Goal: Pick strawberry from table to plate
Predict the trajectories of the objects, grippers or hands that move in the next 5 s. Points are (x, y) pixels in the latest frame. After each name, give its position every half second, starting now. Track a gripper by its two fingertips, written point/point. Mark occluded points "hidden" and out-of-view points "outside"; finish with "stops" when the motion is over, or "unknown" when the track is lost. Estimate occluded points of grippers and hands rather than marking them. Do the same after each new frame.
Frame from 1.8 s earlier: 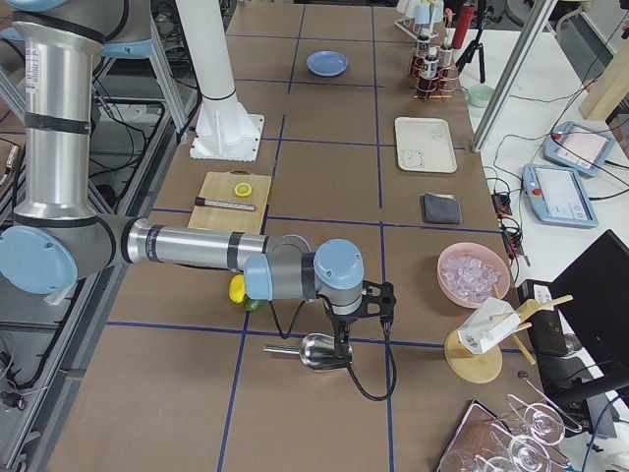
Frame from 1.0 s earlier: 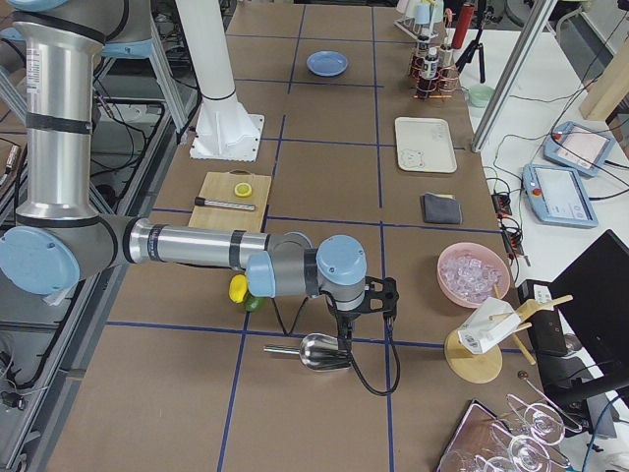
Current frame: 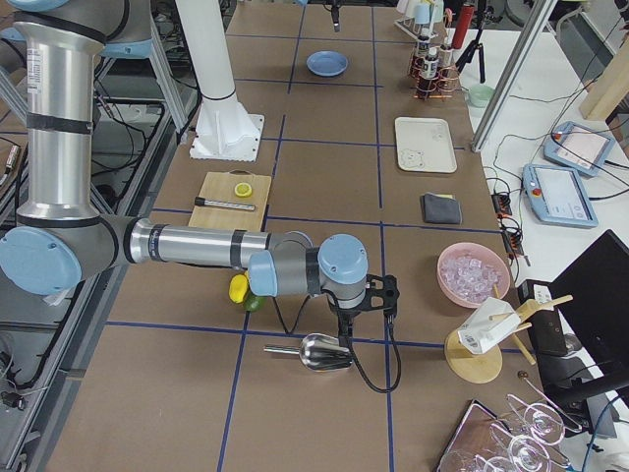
blue plate: (327, 64) (327, 64) (327, 64) (327, 64) (328, 64) (335, 63) (342, 62) (349, 71) (352, 103) (344, 117) (335, 131)
robot's left gripper: (338, 26)/(338, 30) (334, 36)/(334, 42) (332, 44)/(332, 50) (331, 49)/(331, 54) (330, 54)/(330, 56) (330, 54)/(330, 55) (329, 49)/(329, 49) (351, 56)/(351, 56) (344, 93)/(344, 93) (327, 118)/(327, 119) (320, 123)/(322, 125)
robot's right gripper: (349, 302)/(347, 338) (349, 299)/(347, 334) (349, 295)/(347, 331) (349, 295)/(347, 331) (349, 295)/(348, 330) (350, 292)/(349, 327) (350, 281)/(350, 316) (349, 278)/(350, 314) (355, 270)/(353, 305) (363, 248)/(359, 280) (362, 241)/(357, 273)

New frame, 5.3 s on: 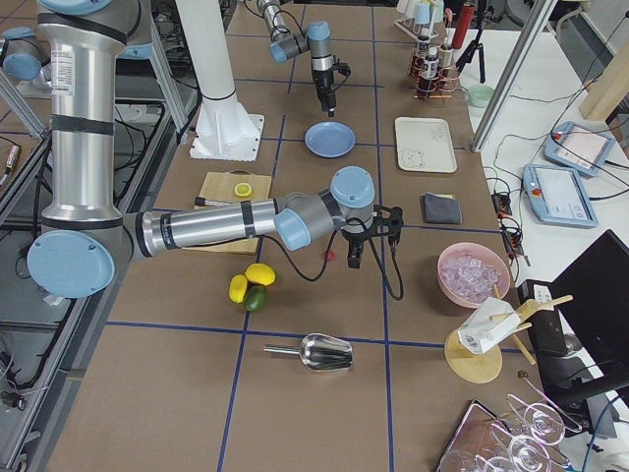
red strawberry: (330, 256) hidden hidden hidden hidden hidden (335, 242) (348, 209) (360, 177) (355, 154) (339, 138)
robot's left gripper: (325, 112)/(330, 117) (341, 84)/(347, 92) (359, 64)/(364, 71) (360, 62)/(366, 69) (360, 62)/(365, 69) (360, 62)/(365, 70) (359, 62)/(365, 70) (362, 59)/(367, 67) (372, 44)/(373, 54) (379, 21)/(377, 32) (379, 10)/(376, 22)
robot's right gripper: (361, 231)/(357, 262) (349, 226)/(346, 253) (334, 237)/(333, 262) (330, 238)/(330, 262) (327, 241)/(327, 262) (327, 246)/(327, 262) (329, 250)/(329, 259) (340, 234)/(340, 242) (361, 184)/(361, 192) (352, 141)/(352, 148) (334, 133)/(335, 139)

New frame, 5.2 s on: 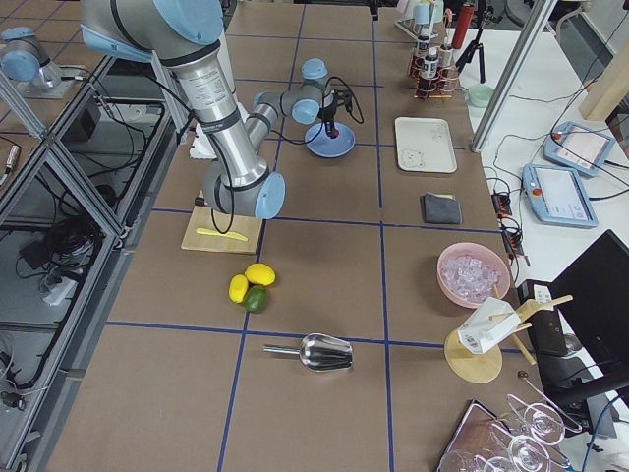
robot's left gripper: (380, 7)/(376, 20) (381, 3)/(377, 16) (381, 3)/(377, 15) (382, 2)/(378, 15) (381, 2)/(377, 15) outside/(377, 10) outside outside stops
robot's right gripper: (333, 132)/(333, 138) (331, 134)/(332, 140) (330, 137)/(331, 143) (328, 132)/(329, 146) (333, 124)/(334, 140) (348, 123)/(351, 139) (362, 158)/(371, 178) (360, 215)/(371, 242) (352, 261)/(359, 293) (349, 286)/(355, 320) (348, 291)/(352, 327)

